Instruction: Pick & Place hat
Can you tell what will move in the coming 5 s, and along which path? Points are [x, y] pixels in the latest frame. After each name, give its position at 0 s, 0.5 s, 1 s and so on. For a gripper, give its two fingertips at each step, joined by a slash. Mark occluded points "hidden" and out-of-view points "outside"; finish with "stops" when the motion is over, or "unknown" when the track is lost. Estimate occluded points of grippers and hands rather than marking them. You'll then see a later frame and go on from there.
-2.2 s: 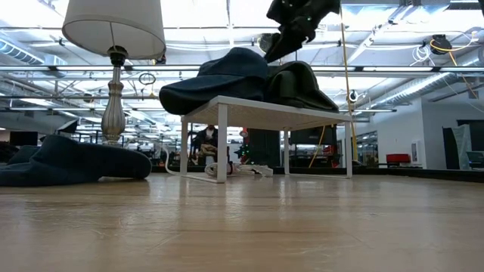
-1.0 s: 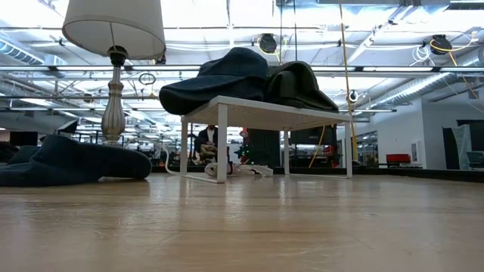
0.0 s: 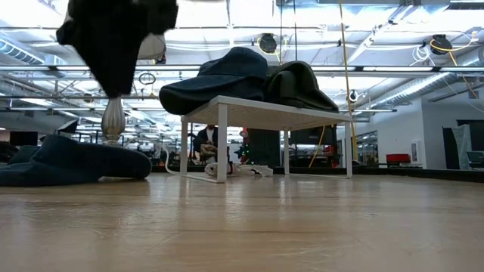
navy blue cap: [71, 162] [71, 162] [71, 162] [68, 157] [65, 151] [91, 77] [168, 21] hidden hidden hidden hidden
robot's left gripper: [113, 97]/[124, 95] [103, 108]/[113, 113] [85, 133]/[93, 141] [75, 153]/[81, 161] [60, 151]/[60, 151] [80, 13]/[80, 13] outside outside outside outside outside

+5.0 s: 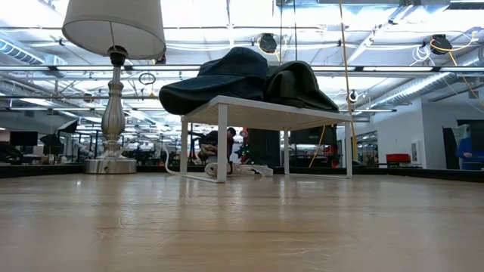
navy blue cap: hidden hidden hidden hidden hidden hidden hidden [203, 1] [209, 11] [209, 33] [212, 52]
robot's right gripper: outside outside outside outside outside outside outside outside outside outside [217, 6]/[217, 6]

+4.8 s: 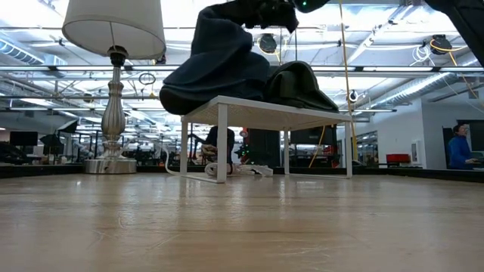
navy blue cap: [212, 49] [213, 58] [216, 66] [219, 73] stops
robot's left gripper: outside outside outside outside outside outside outside outside outside [124, 32]/[116, 23] [113, 31]/[105, 23]
robot's right gripper: [215, 4]/[215, 4] [222, 33]/[222, 33] [235, 55]/[235, 55] [240, 82]/[240, 82] [249, 70]/[245, 69] [268, 35]/[269, 39] outside outside [374, 21]/[354, 43] [402, 41]/[377, 60] [400, 52]/[378, 68]

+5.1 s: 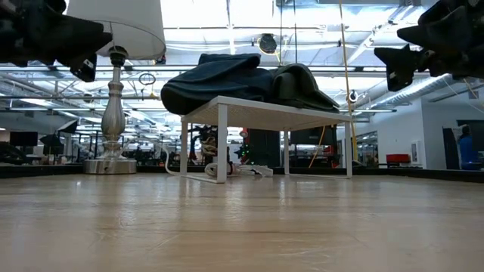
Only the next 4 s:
robot's left gripper: [112, 34]/[105, 27] [103, 45]/[96, 38] [103, 58]/[97, 50] stops
robot's right gripper: [399, 52]/[377, 68] [384, 67]/[371, 82] [376, 80]/[367, 95] [376, 74]/[366, 90] stops

